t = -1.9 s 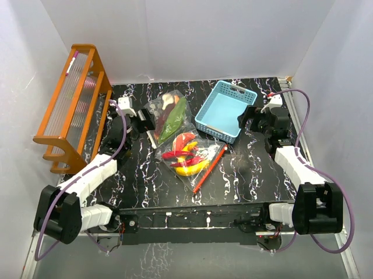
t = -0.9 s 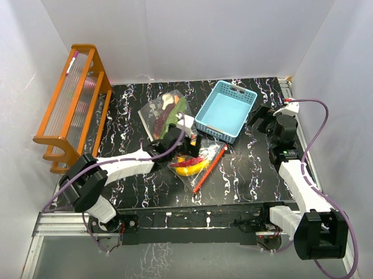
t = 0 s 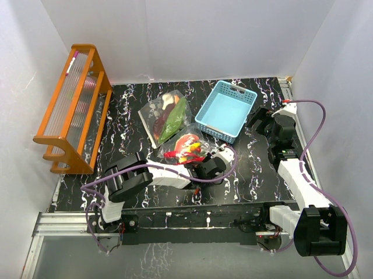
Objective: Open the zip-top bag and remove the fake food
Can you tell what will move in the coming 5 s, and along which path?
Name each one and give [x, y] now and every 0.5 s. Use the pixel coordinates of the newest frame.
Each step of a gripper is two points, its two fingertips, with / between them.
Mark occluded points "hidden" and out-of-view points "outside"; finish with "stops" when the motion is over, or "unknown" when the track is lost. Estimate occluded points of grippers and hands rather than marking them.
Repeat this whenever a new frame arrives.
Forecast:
clear red-zip bag of fake fruit: [190, 155] [187, 145] [192, 144] [197, 138] [206, 139] [202, 139] [204, 136] [206, 135] [206, 133] [204, 135] [204, 139]
robot's left gripper: [208, 161]/[210, 163] [208, 148]/[209, 149] [205, 135]/[206, 136] [205, 127]/[206, 127] [207, 128]/[207, 129] [204, 125]/[204, 126] [200, 114]/[206, 121] [204, 113]/[211, 120] [206, 110]/[207, 111] [210, 113]/[211, 114] [211, 122]/[211, 123]
robot's right gripper: [249, 115]/[266, 121] [241, 116]/[252, 117] [223, 123]/[233, 119] [219, 130]/[224, 122] [218, 122]/[218, 113] [207, 123]/[206, 122] [210, 116]/[210, 115] [210, 115]/[210, 114] [210, 115]/[210, 115] [209, 119]/[212, 113] [210, 124]/[211, 119]

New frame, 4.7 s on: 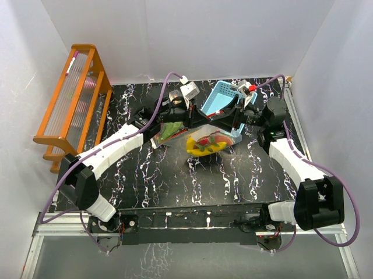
clear red-zip bag of fake fruit: [203, 137] [204, 141] [203, 143] [201, 143] [201, 144] [201, 144] [201, 144] [201, 144] [201, 144] [200, 144] [199, 149]
robot's left gripper: [211, 121]/[211, 121] [210, 119]/[210, 120] [211, 119]/[211, 120] [210, 123]/[210, 124] [208, 121]/[210, 127] [209, 113]/[211, 121] [214, 113]/[215, 120] [217, 115]/[217, 118] [217, 116]/[217, 117] [214, 117]/[214, 119] [208, 122]/[208, 123]
robot's right gripper: [209, 121]/[211, 116] [210, 127]/[211, 121] [210, 125]/[210, 124] [210, 123]/[210, 119] stops

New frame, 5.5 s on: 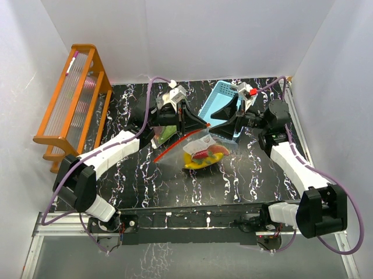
clear red-zip bag of fake fruit: [198, 150] [199, 145] [199, 144] [199, 144] [199, 143] [199, 142] [199, 142] [199, 142] [198, 143] [195, 147] [195, 148]
robot's left gripper: [207, 124]/[207, 126] [209, 118]/[209, 120] [207, 120]/[208, 122] [205, 118]/[206, 120] [205, 114]/[205, 115] [204, 112]/[205, 113] [204, 112]/[205, 112] [203, 112]/[204, 113] [201, 118]/[202, 119] [197, 126]/[198, 127] [196, 122]/[197, 123]
robot's right gripper: [209, 129]/[210, 116] [197, 135]/[197, 131] [201, 122]/[202, 121] [205, 119]/[207, 116] [209, 117]/[213, 114] [208, 110]/[210, 110] [204, 108]/[205, 109] [204, 108]/[205, 108] [211, 105]/[212, 105] [202, 106]/[208, 106] [192, 115]/[197, 115]

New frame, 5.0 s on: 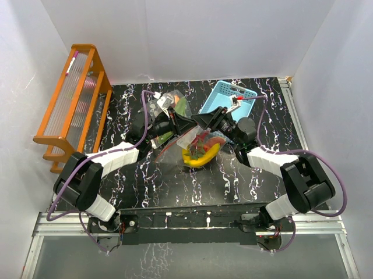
clear red-zip bag of fake fruit: [195, 148] [198, 145] [203, 142] [215, 136] [205, 125] [186, 128] [180, 138] [183, 140] stops
robot's left gripper: [196, 122]/[197, 123] [194, 118]/[195, 119] [191, 123]/[192, 124] [179, 137]/[180, 137] [177, 137]/[178, 138] [164, 122]/[166, 122] [181, 145]/[182, 146] [188, 147]/[189, 148] stops
robot's right gripper: [192, 115]/[197, 115] [195, 113]/[195, 114] [210, 107]/[210, 107] [226, 98]/[226, 98] [215, 93]/[215, 94] [180, 89]/[181, 89] [205, 102]/[211, 102] [203, 115]/[205, 115] [232, 115]/[236, 117] [253, 115]/[259, 117] [234, 106]/[239, 108]

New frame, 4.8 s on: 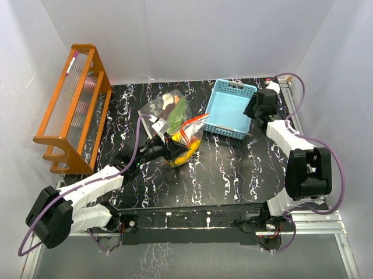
light blue plastic basket: [230, 109] [229, 109] [241, 112] [257, 117] [259, 117] [264, 117] [269, 117] [274, 117] stops
robot's left gripper: [187, 147]/[188, 148] [187, 148]/[188, 149] [186, 148]/[188, 149] [186, 148]/[187, 149] [187, 148]/[188, 149] [186, 148]/[187, 149] [186, 147]/[187, 148] [190, 151]/[191, 152] [196, 158]/[197, 160] stops
robot's right gripper: [246, 109]/[251, 111] [235, 115]/[240, 117] [257, 117]/[262, 120] [279, 122]/[283, 126] [235, 107]/[245, 110] [235, 117]/[242, 118] [247, 114]/[253, 116] [234, 98]/[247, 101] [190, 117]/[201, 116] [194, 135]/[199, 135] [198, 134]/[202, 134]

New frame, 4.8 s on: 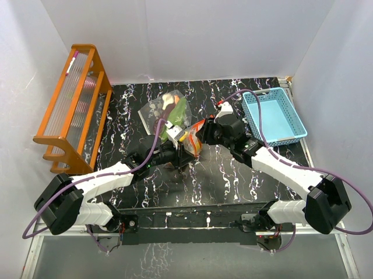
clear red-zip bag of fake fruit: [185, 145] [186, 145] [186, 144] [186, 144] [191, 134] [196, 129] [178, 130] [178, 137] [192, 146] [191, 147] [188, 148]
robot's left gripper: [194, 156]/[196, 158] [190, 149]/[197, 154] [189, 132]/[199, 136] [193, 133]/[193, 134] [189, 117]/[190, 117] [182, 115]/[183, 116] [169, 110]/[170, 110] [182, 118]/[183, 118] [195, 130]/[196, 130] [198, 130]/[198, 130] [200, 129]/[201, 130]
robot's right gripper: [196, 134]/[203, 133] [200, 140]/[202, 140] [200, 142]/[201, 142] [202, 140]/[203, 140] [205, 128]/[206, 128] [221, 123]/[223, 123] [196, 122]/[197, 122] [212, 137]/[213, 137] [223, 139]/[231, 141] [209, 135]/[210, 136] [197, 142]/[198, 142]

